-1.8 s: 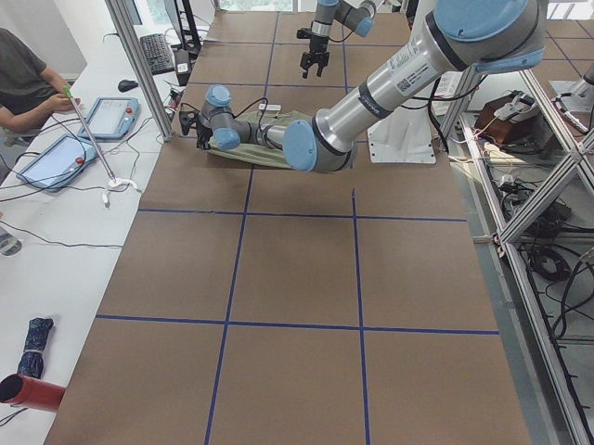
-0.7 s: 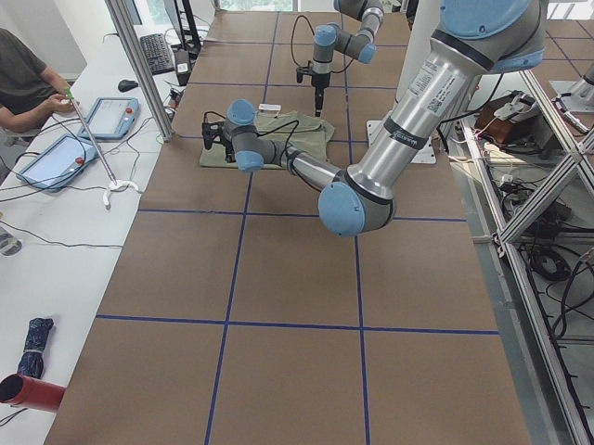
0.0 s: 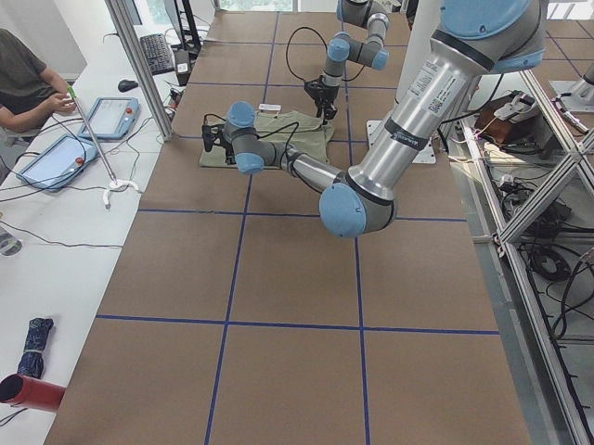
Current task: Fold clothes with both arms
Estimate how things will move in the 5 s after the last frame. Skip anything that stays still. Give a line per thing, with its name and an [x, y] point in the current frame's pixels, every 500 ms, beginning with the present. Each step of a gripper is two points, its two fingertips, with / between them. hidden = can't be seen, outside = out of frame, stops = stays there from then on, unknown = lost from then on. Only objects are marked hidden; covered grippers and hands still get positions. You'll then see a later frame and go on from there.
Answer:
robot's right gripper: [325, 127]/[319, 120] [327, 131]/[322, 125] [324, 130]/[320, 126] [322, 129]/[319, 126] [318, 125]/[318, 125] [321, 113]/[321, 112] [331, 111]/[331, 110] [336, 112]/[331, 102] [333, 113]/[337, 104] [324, 117]/[335, 112] [315, 124]/[327, 119]

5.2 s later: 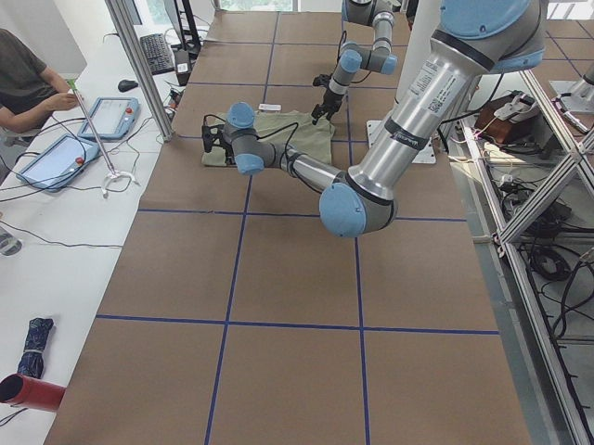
reacher stick with green handle: [96, 138] [97, 136] [99, 134] [100, 133] [102, 131] [104, 130] [106, 128] [104, 130] [102, 132] [100, 135] [97, 138]
robot's left gripper: [227, 163]/[226, 150] [227, 163]/[226, 150] [227, 163]/[225, 150] [227, 163]/[225, 150] [231, 160]/[229, 147] [251, 160]/[247, 146] [292, 162]/[286, 150] [325, 164]/[318, 154] [329, 166]/[323, 157] [331, 165]/[328, 160] [333, 164]/[330, 158]
robot's right gripper: [314, 125]/[327, 121] [316, 127]/[329, 122] [319, 128]/[326, 125] [320, 126]/[321, 126] [317, 120]/[318, 120] [321, 118]/[322, 118] [324, 117]/[325, 117] stops

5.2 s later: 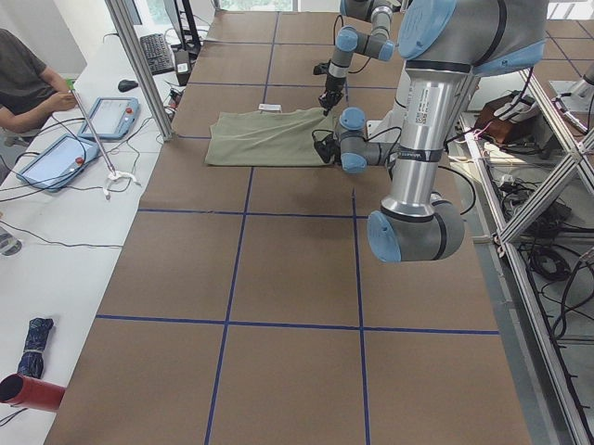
robot's left gripper: [334, 164]/[330, 157] [332, 161]/[332, 160] [335, 143]/[335, 142] [329, 117]/[329, 117] [292, 116]/[291, 116] [266, 130]/[266, 130] [247, 138]/[247, 137] [228, 155]/[225, 147] [213, 160]/[210, 148] [216, 163]/[214, 151] [217, 172]/[215, 159]
robot's right gripper: [326, 117]/[327, 116] [326, 116]/[327, 116] [336, 110]/[337, 110] [334, 92]/[335, 91] [305, 89]/[306, 88] [277, 102]/[278, 101] [259, 110]/[260, 109] [247, 116]/[251, 113] [224, 93]/[232, 84] [232, 104]/[241, 95] [251, 119]/[259, 112]

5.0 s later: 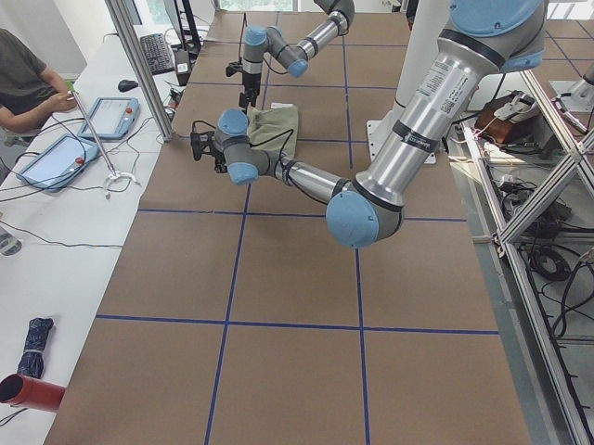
robot's left gripper: [217, 171]/[215, 159] [215, 174]/[214, 161] [215, 170]/[214, 158] [216, 169]/[214, 156] [214, 172]/[213, 159] [208, 205]/[211, 192] [203, 262]/[211, 246] [203, 293]/[217, 264] [223, 305]/[234, 275] [242, 305]/[250, 274] [253, 305]/[259, 273]
robot's right gripper: [249, 118]/[257, 110] [269, 130]/[271, 128] [250, 122]/[250, 122] [230, 103]/[230, 103] [231, 86]/[231, 86] [242, 54]/[243, 53] [261, 35]/[263, 29] [274, 23]/[274, 16] [284, 14]/[284, 5] [288, 14]/[287, 6] [288, 15]/[288, 7]

